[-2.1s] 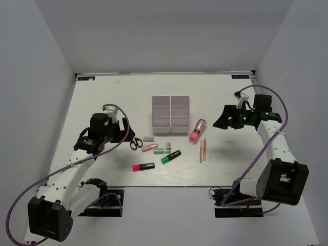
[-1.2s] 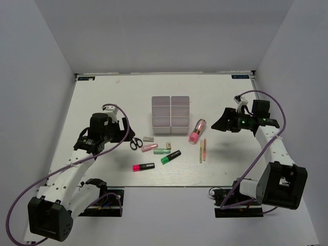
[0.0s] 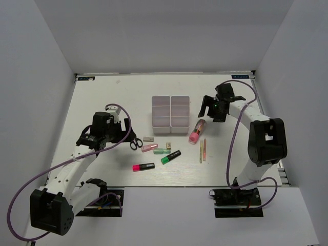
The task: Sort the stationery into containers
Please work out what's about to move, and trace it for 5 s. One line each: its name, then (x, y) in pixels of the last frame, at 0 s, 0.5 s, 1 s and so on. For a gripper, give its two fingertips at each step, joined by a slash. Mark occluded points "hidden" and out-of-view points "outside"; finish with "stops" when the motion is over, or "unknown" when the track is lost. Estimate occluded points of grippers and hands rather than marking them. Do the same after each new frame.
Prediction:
clear tube with pink cap: (197, 131) (197, 131) (198, 132) (200, 132) (203, 129) (201, 108) (185, 89) (177, 92) (177, 95) (178, 99) (177, 100)
robot's right gripper: (199, 116)/(213, 121) (196, 121)/(210, 125) (195, 126)/(207, 130) (196, 127)/(204, 130) (201, 123)/(209, 125) (198, 103)/(207, 102) (180, 85)/(187, 83) (171, 88)/(176, 82) (173, 96)/(177, 88) (175, 102)/(178, 93) (175, 101)/(180, 88)

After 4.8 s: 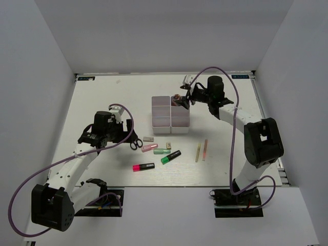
black-handled scissors: (134, 139) (134, 139) (134, 139) (134, 139) (134, 139) (134, 139) (134, 139) (134, 140) (135, 140) (136, 128) (142, 107)
robot's left gripper: (123, 136)/(137, 137) (130, 140)/(130, 140) (124, 152)/(127, 151) (130, 143)/(137, 142) (124, 149)/(129, 147) (128, 148)/(133, 146) (129, 149)/(134, 146) (128, 150)/(132, 148) (130, 149)/(130, 149) (130, 138)/(130, 138) (127, 111)/(127, 111)
robot's right gripper: (175, 100)/(180, 88) (181, 88)/(186, 82) (194, 111)/(194, 111) (198, 114)/(198, 114) (201, 113)/(201, 113) (203, 112)/(203, 112) (204, 111)/(204, 111) (206, 111)/(206, 111) stops

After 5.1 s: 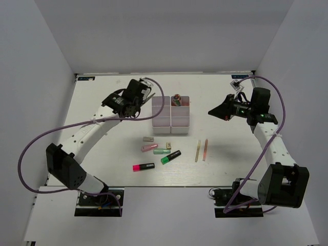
black-handled scissors: (144, 102) (154, 88) (157, 79) (147, 90) (148, 96) (151, 98) (153, 97) (154, 96) (155, 98) (155, 98) (163, 101)
robot's left gripper: (127, 108)/(127, 108) (150, 81)/(150, 81) (149, 70)/(149, 70) (139, 81)/(139, 81) (141, 88)/(141, 88) (147, 89)/(147, 89) (149, 89)/(149, 89) (151, 88)/(151, 88) (151, 89)/(151, 89) (152, 89)/(152, 90) (153, 88)/(153, 90)
robot's right gripper: (208, 112)/(208, 112) (210, 111)/(210, 111) (213, 110)/(213, 110) (214, 110)/(214, 110) (215, 110)/(215, 110) (216, 109)/(216, 109) (218, 108)/(218, 108) (219, 107)/(219, 107) stops

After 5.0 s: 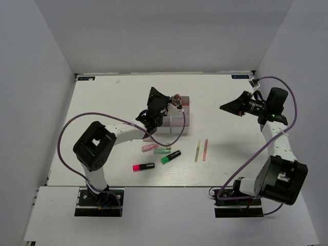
thin orange pen: (206, 150) (206, 150) (206, 150) (206, 150) (206, 150) (206, 150) (206, 150) (206, 150) (208, 149) (202, 140) (189, 111)
robot's left gripper: (153, 88)/(153, 90) (155, 82)/(153, 89) (139, 83)/(146, 93) (122, 122)/(125, 123) (113, 145)/(128, 146) (117, 144)/(130, 145) stops
robot's right gripper: (220, 106)/(220, 106) (220, 106)/(221, 106) (220, 108)/(225, 108) (222, 113)/(225, 112) (212, 141)/(214, 140) (209, 144)/(214, 143) (206, 144)/(211, 143) (207, 143)/(210, 143) (208, 143)/(208, 143) (201, 132)/(201, 132) (185, 100)/(185, 100)

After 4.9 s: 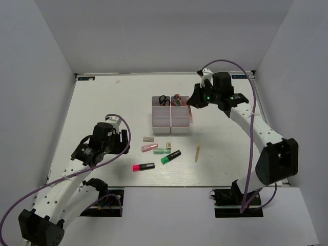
thin orange pen: (190, 112) (181, 106) (180, 107) hidden hidden hidden hidden hidden hidden hidden hidden
thin yellow pen: (197, 151) (197, 151) (197, 151) (197, 151) (197, 151) (197, 151) (197, 151) (197, 151) (199, 151) (196, 144) (175, 112)
robot's right gripper: (188, 102)/(188, 102) (176, 96)/(176, 96) (177, 104)/(177, 104) (179, 108)/(180, 103) (189, 106)/(189, 106) (206, 139)/(206, 139) (201, 151)/(204, 151) (198, 149)/(201, 149) (199, 148)/(199, 148) (195, 138)/(195, 138) (172, 110)/(172, 110)

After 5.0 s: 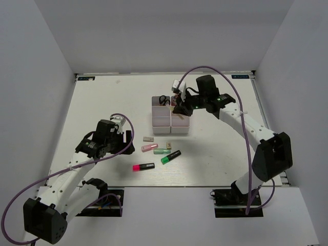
small translucent pink highlighter: (150, 148) (150, 148) (150, 148) (150, 148) (150, 148) (150, 148) (150, 148) (148, 147) (146, 145) (157, 118) (160, 109)
robot's left gripper: (120, 148)/(134, 149) (120, 148)/(134, 149) (120, 148)/(134, 149) (122, 149)/(133, 150) (129, 148)/(140, 150) (140, 143)/(147, 149) (144, 143)/(149, 149) (146, 147)/(148, 150) (142, 145)/(145, 148) (153, 120)/(156, 122) (157, 110)/(161, 112)
robot's right gripper: (173, 111)/(173, 111) (170, 110)/(170, 110) (176, 110)/(176, 110) (177, 114)/(177, 111) (184, 120)/(185, 113) (191, 145)/(191, 137) (192, 144)/(193, 136) (194, 142)/(195, 134) stops

